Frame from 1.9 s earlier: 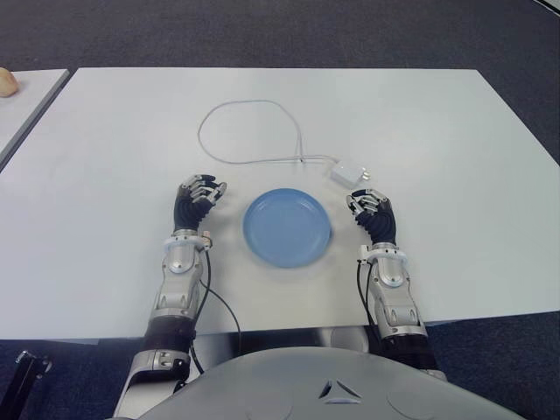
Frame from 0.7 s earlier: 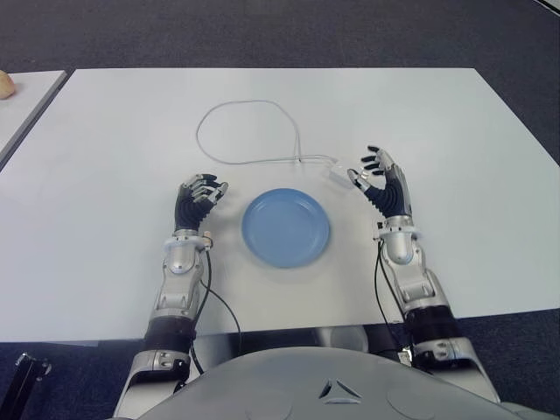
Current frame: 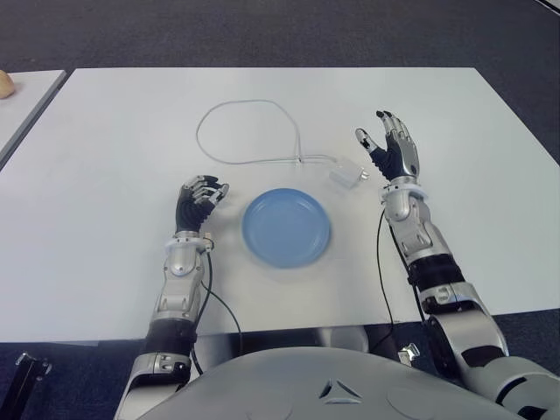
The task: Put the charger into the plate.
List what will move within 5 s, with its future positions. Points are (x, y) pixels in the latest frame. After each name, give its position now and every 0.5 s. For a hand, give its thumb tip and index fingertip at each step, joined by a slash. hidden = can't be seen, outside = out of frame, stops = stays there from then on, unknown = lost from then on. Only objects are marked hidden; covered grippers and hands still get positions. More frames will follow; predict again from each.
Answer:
white charger: (347, 174) (347, 174) (347, 174) (347, 174) (345, 184) (345, 188) (351, 188) (365, 188) (382, 190) (389, 192) (390, 192)
left robot hand: (227, 185)/(217, 179) (226, 184)/(216, 179) (225, 183)/(215, 178) (223, 181)/(214, 176) (223, 182)/(213, 177) (222, 182)/(213, 177) (221, 180)/(211, 174) (219, 180)/(209, 175) (217, 180)/(208, 176) (215, 180)/(206, 175) (211, 179)/(202, 174)
right robot hand: (358, 130)/(377, 113) (349, 143)/(365, 125) (341, 155)/(354, 138) (332, 165)/(344, 149) (319, 179)/(331, 161) (320, 187)/(331, 167) (328, 188)/(340, 169) (341, 189)/(356, 169) (353, 190)/(372, 169) (363, 186)/(383, 168) (372, 181)/(394, 165)

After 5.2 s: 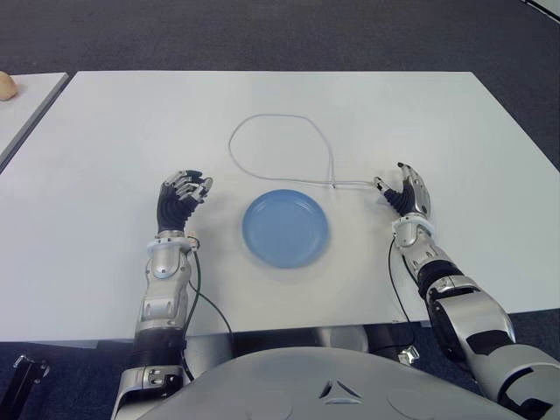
right robot hand: (376, 178)/(398, 164) (368, 177)/(393, 158) (360, 175)/(388, 152) (357, 171)/(384, 147) (360, 172)/(390, 149) (367, 181)/(402, 174) (368, 196)/(401, 197) (373, 189)/(405, 192) (378, 183)/(409, 187) (383, 177)/(412, 183) (381, 175)/(410, 179)

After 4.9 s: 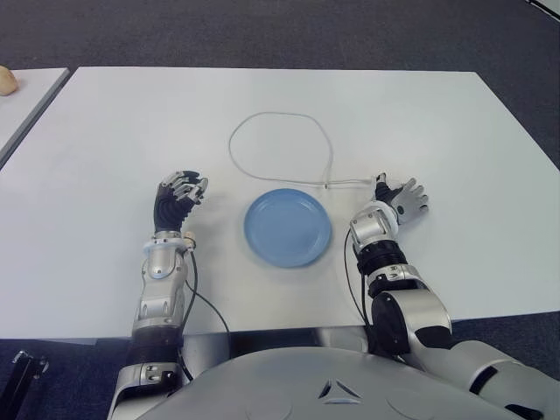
white charger: (387, 191) (385, 189) (376, 190) (373, 192) (371, 193) (369, 195) stops
right robot hand: (383, 174)/(412, 179) (374, 178)/(403, 178) (362, 185)/(389, 181) (356, 190)/(382, 185) (353, 199)/(377, 189) (344, 210)/(364, 194) (360, 191)/(379, 169) (354, 132)/(375, 100) (356, 126)/(372, 94) (361, 153)/(369, 124) (363, 175)/(366, 148)

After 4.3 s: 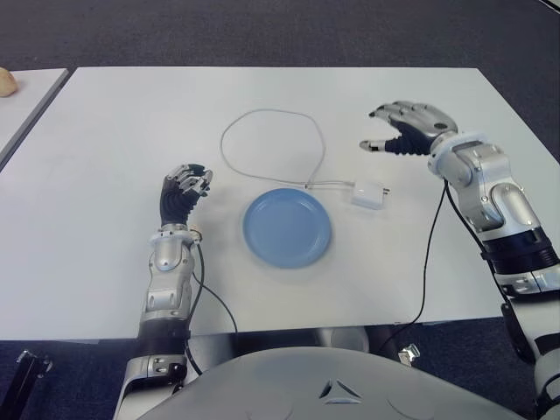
white charger: (369, 195) (367, 196) (365, 196) (362, 197) (357, 190) (354, 182) (352, 175) (353, 171) stops
left robot hand: (210, 171)/(204, 168) (209, 172)/(202, 169) (208, 173)/(201, 170) (207, 174)/(200, 171) (205, 177)/(198, 174) (204, 178)/(197, 174) (203, 178)/(196, 173) (201, 179)/(194, 174) stops
right robot hand: (361, 144)/(370, 115) (363, 167)/(367, 139) (365, 189)/(364, 162) (367, 211)/(361, 186) (359, 202)/(355, 179) (354, 193)/(351, 171) (350, 186)/(349, 164) (350, 183)/(350, 160) (348, 178)/(352, 155) (346, 176)/(351, 154) (344, 174)/(350, 153)

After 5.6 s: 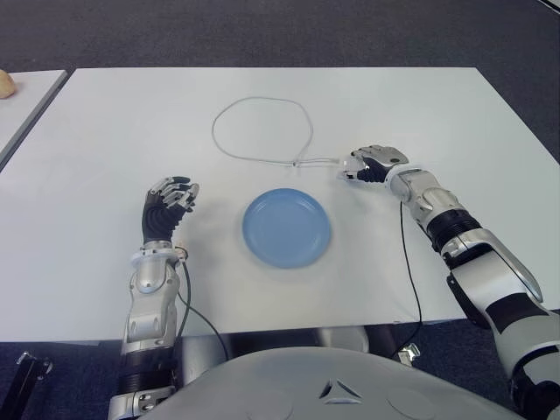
white charger: (353, 170) (354, 171) (354, 174) (353, 175) (352, 176) (352, 176) (352, 176) (350, 173) (346, 160) (336, 146) (321, 148)
right robot hand: (342, 175)/(352, 154) (343, 178)/(353, 157) (343, 184)/(354, 160) (343, 186)/(354, 161) (343, 188)/(355, 161) (343, 189)/(357, 161) (343, 190)/(358, 162) (340, 186)/(357, 160) (337, 176)/(353, 149) (327, 164)/(344, 133) (313, 170)/(328, 133)

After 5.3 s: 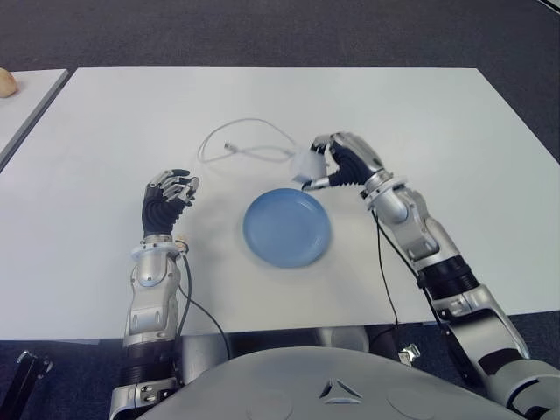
white charger: (309, 165) (298, 184) (287, 203) (278, 218) (280, 213) (281, 215) (281, 224) stops
right robot hand: (303, 188)/(312, 148) (295, 206)/(299, 165) (287, 223)/(286, 182) (281, 236)/(275, 194) (283, 231)/(268, 183) (281, 227)/(264, 177) (280, 217)/(267, 175) (284, 198)/(270, 163) (282, 171)/(270, 136) (285, 159)/(289, 110) (291, 158)/(310, 98)

